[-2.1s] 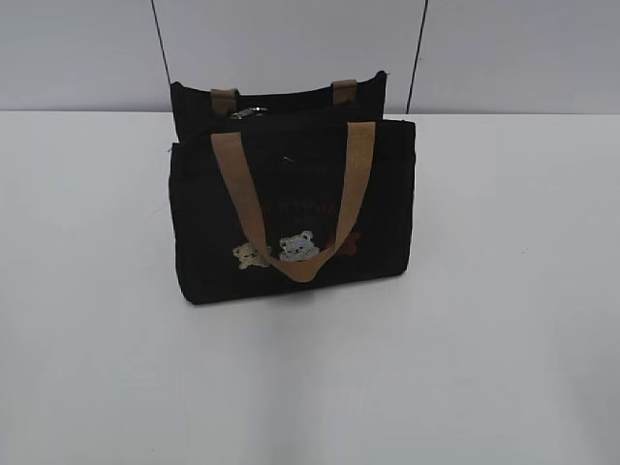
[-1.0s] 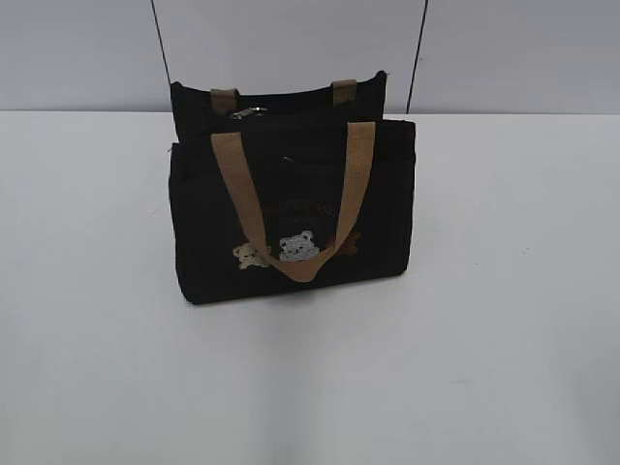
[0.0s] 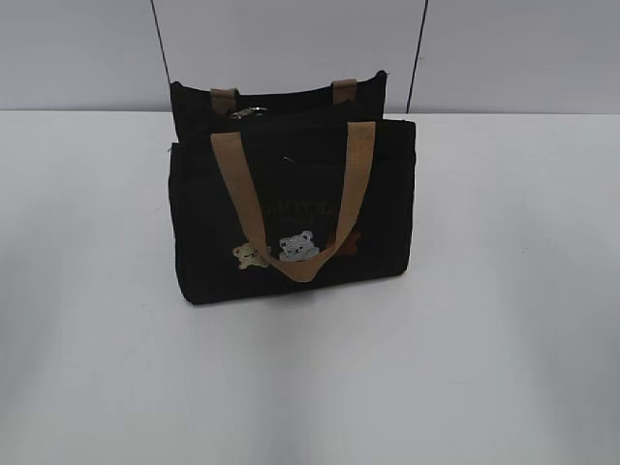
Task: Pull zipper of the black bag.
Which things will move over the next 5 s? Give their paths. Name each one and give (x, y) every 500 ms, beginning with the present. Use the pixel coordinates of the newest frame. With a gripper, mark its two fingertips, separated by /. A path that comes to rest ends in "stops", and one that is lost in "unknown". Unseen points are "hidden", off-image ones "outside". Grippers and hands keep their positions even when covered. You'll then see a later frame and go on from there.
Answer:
robot's left gripper: outside (33, 31)/(59, 54) (133, 54)/(141, 78) (200, 97)/(201, 122) (201, 105)/(201, 117) (201, 111)/(201, 113) (202, 111)/(202, 114) (202, 112)/(202, 114) (202, 113)/(202, 115) (201, 115)/(201, 117) (206, 112)/(206, 114)
robot's right gripper: outside outside outside (291, 20)/(296, 2) (252, 69)/(252, 48) (245, 68)/(244, 52) (234, 99)/(231, 75) (235, 123)/(231, 100) (234, 123)/(231, 109) (236, 118)/(235, 115) (274, 101)/(274, 98)

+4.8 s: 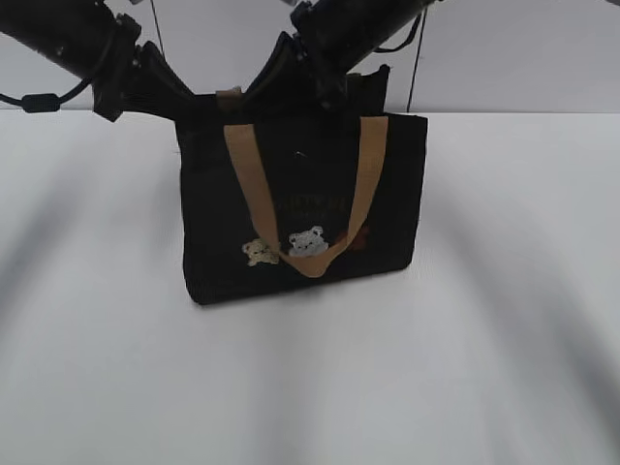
black tote bag with tan handles: (299, 190) (302, 186) stops
robot's left gripper: (204, 112)/(204, 115) (208, 111)/(208, 114) (211, 111)/(211, 113) (212, 110)/(212, 112) (212, 109)/(212, 111) (197, 81)/(207, 95) (9, 23)/(54, 31) outside outside outside outside
robot's right gripper: (257, 107)/(256, 104) (298, 100)/(297, 98) (348, 80)/(348, 80) (394, 68)/(394, 68) (398, 57)/(398, 55) outside outside outside outside outside outside

